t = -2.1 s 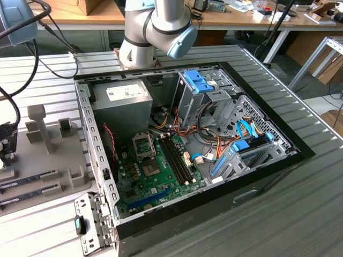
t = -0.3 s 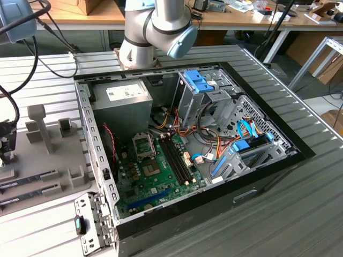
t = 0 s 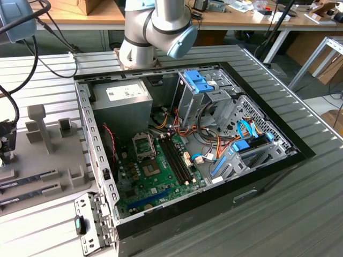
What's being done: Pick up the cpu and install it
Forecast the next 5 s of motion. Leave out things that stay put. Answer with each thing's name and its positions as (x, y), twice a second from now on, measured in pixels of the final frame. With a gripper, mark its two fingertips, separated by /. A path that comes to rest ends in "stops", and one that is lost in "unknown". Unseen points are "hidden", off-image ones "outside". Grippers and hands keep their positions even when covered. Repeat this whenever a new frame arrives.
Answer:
gripper: (5, 161)/outside (5, 161)/outside (5, 160)/outside (4, 160)/outside (4, 159)/outside (3, 158)/outside (2, 157)/outside (2, 156)/outside (1, 155)/outside stops

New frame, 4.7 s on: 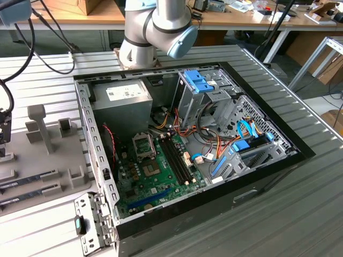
gripper: (1, 154)/outside (0, 153)/outside outside outside outside outside outside outside stops

